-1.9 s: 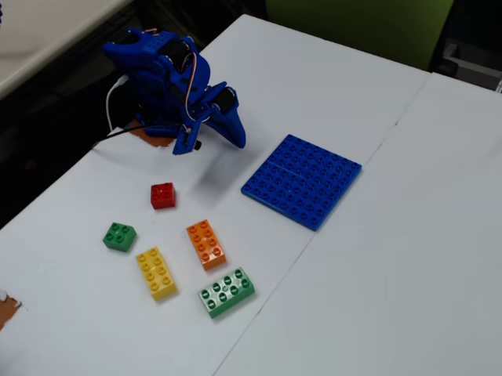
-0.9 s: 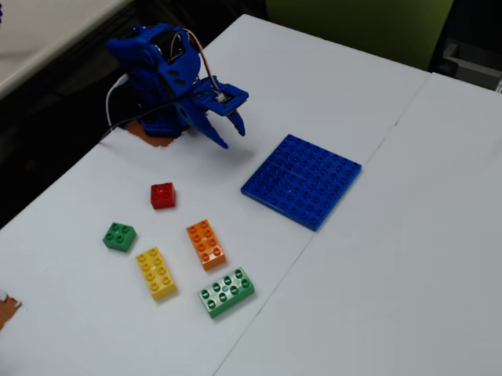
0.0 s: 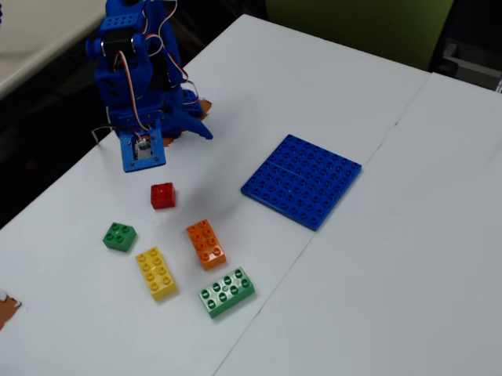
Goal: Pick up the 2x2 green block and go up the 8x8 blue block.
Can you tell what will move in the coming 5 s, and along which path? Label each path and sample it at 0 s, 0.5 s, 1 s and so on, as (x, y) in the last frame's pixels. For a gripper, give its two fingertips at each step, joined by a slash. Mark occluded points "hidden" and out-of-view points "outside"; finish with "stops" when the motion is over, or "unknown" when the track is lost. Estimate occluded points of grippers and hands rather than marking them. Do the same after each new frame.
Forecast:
green 2x2 block: (119, 237) (119, 237) (119, 237) (119, 237) (119, 237) (118, 236) (115, 235) (125, 223) (180, 168) (235, 114) (263, 105)
blue robot gripper: (155, 146)/(212, 139) (133, 175)/(190, 166) (111, 204)/(168, 193) (96, 228)/(150, 217) (99, 233)/(144, 226) (101, 237)/(138, 234) (101, 238)/(131, 236) (112, 227)/(140, 223) (167, 175)/(193, 164) (223, 124)/(246, 106) (254, 116)/(273, 96)

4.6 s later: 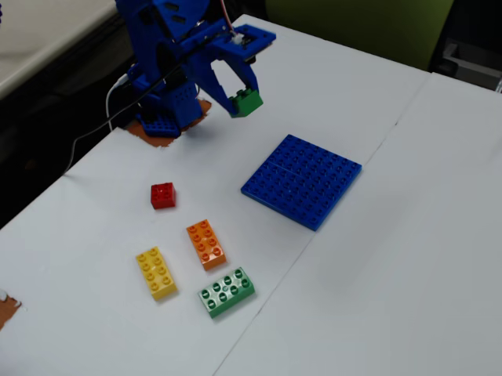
green 2x2 block: (246, 103) (268, 105) (290, 107) (303, 113) (302, 123) (302, 134) stops
blue robot gripper: (235, 114)/(256, 94) (258, 116)/(277, 96) (282, 119)/(298, 99) (296, 125)/(311, 104) (296, 134)/(310, 115) (295, 144)/(310, 125) (295, 148)/(310, 129) stops

